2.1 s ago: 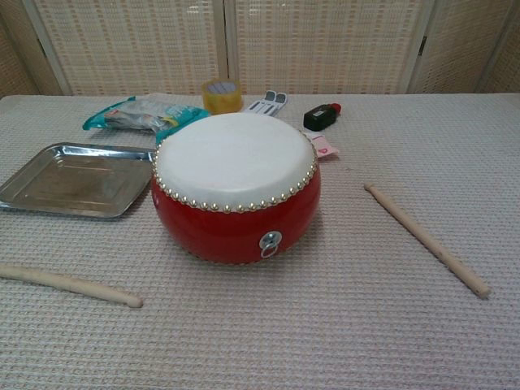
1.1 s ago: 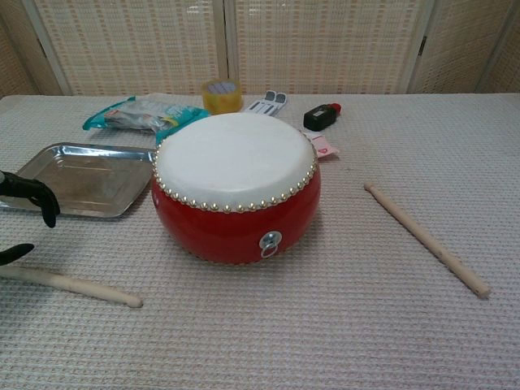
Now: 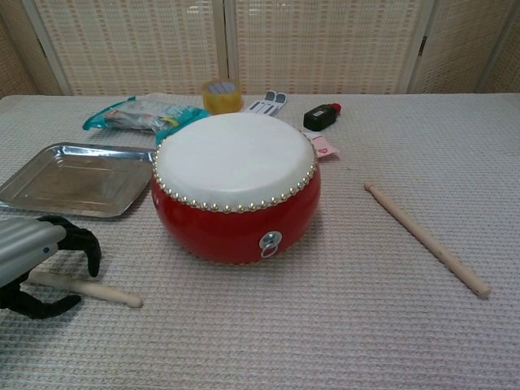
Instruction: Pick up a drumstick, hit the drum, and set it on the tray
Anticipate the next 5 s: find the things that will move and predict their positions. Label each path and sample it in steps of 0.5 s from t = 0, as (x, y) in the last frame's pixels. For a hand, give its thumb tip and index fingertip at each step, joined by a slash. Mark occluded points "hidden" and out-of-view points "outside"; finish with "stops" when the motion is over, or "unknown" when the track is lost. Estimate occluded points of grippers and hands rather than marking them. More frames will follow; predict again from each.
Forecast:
wooden drumstick: (59, 282) (60, 282) (61, 278) (59, 246) (44, 186) (52, 192) (53, 193) (52, 193) (53, 191) (39, 196) (33, 204)
five-fingered robot hand: (80, 298)/(93, 275) (84, 296)/(94, 281) (86, 289)/(91, 278) (77, 246)/(81, 231) (44, 175)/(51, 158) (48, 176)/(57, 163) (48, 175)/(57, 164) (47, 176)/(55, 165) (46, 178)/(61, 166) (45, 183)/(67, 170) (55, 194)/(74, 183)

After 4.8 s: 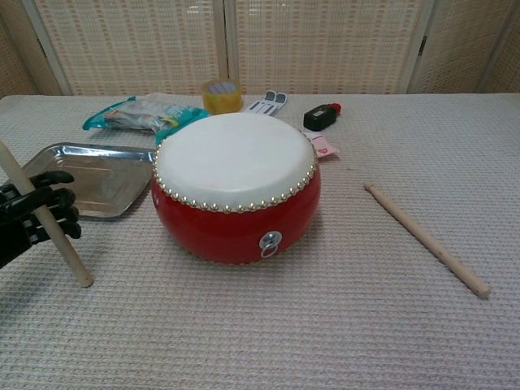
wooden drumstick: (34, 201) (30, 211) (33, 208) (38, 206) (42, 206) (44, 206) (45, 206) (42, 211) (46, 211) (50, 203) (49, 201)
five-fingered robot hand: (51, 192)/(72, 179) (63, 199)/(78, 190) (80, 207)/(88, 196) (88, 215)/(85, 206) (96, 228)/(84, 221) (99, 239)/(78, 235) (102, 250)/(69, 248) (106, 260)/(65, 257) (108, 265)/(62, 260) (97, 250)/(58, 258) (94, 247)/(56, 254)

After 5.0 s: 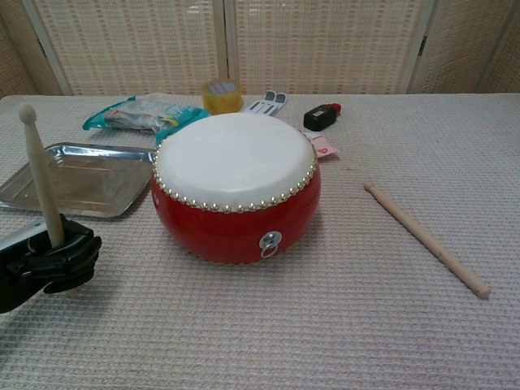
wooden drumstick: (49, 201) (34, 140) (96, 117) (132, 123) (143, 125) (145, 106) (143, 115) (142, 100) (152, 115) (156, 126) (151, 105)
five-fingered robot hand: (94, 247)/(56, 254) (79, 198)/(38, 204) (103, 149)/(75, 145) (121, 139)/(100, 132) (130, 140)/(107, 132) (133, 127)/(109, 119) (129, 131)/(106, 124) (131, 121)/(107, 113) (136, 130)/(114, 122) (139, 136)/(117, 129) (135, 124)/(111, 115)

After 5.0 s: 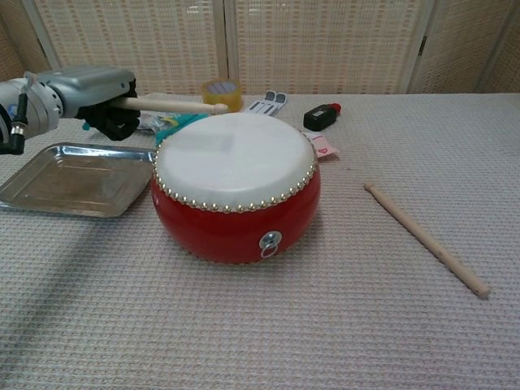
wooden drumstick: (151, 105) (149, 131) (146, 98) (139, 93) (142, 126) (136, 131) (116, 91) (111, 111) (117, 135) (116, 147) (120, 162)
five-fingered robot hand: (135, 124)/(111, 115) (133, 144)/(112, 136) (134, 122)/(109, 113) (128, 115)/(104, 107) (125, 138)/(104, 132) (122, 146)/(101, 139) (106, 117)/(84, 109) (97, 131)/(78, 123) (99, 148)/(83, 141) (100, 156)/(89, 147) (97, 169)/(105, 142)

